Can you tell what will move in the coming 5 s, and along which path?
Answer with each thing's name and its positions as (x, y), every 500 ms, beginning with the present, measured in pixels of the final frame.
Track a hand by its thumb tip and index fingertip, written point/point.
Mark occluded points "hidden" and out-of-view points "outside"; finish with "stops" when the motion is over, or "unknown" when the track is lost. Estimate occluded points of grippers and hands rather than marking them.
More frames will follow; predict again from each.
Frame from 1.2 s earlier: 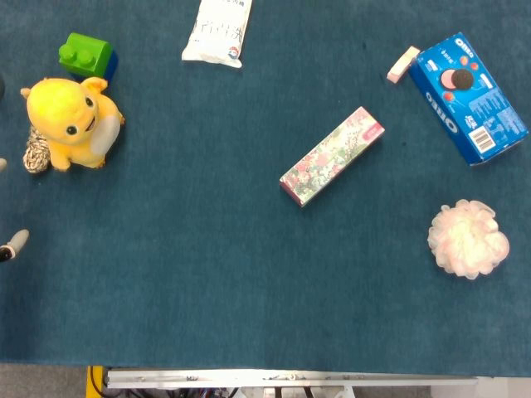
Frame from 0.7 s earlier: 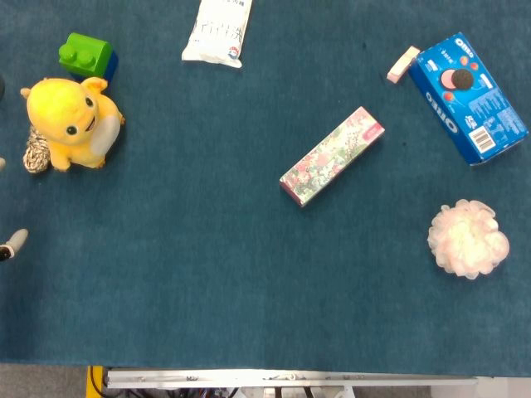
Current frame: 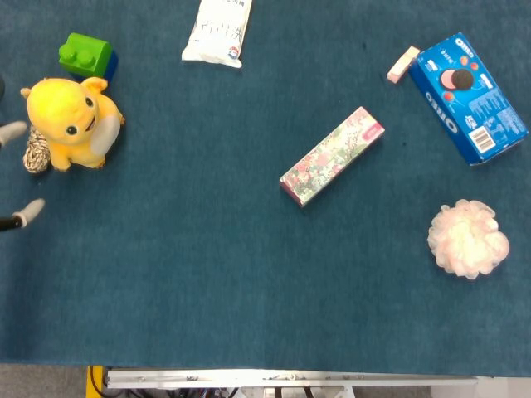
five-fingered robot hand: (41, 201)/(24, 125) (85, 158)/(86, 91) (99, 127)/(93, 63) (104, 109)/(87, 49) (112, 110)/(92, 55) (108, 107)/(87, 51) (106, 106)/(85, 51) (102, 107)/(82, 51) (113, 112)/(94, 55) (97, 112)/(78, 52) outside

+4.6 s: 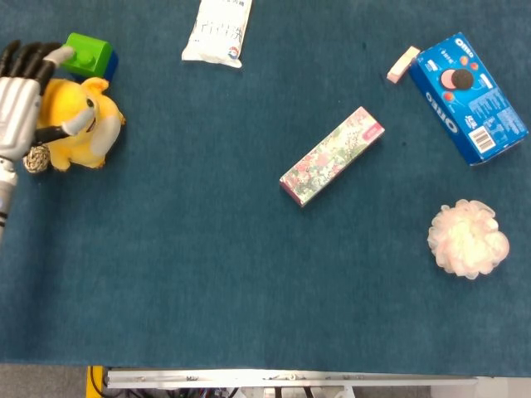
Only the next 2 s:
five-fingered robot hand: (91, 112)/(72, 51) outside outside outside (2, 226)/(0, 156)

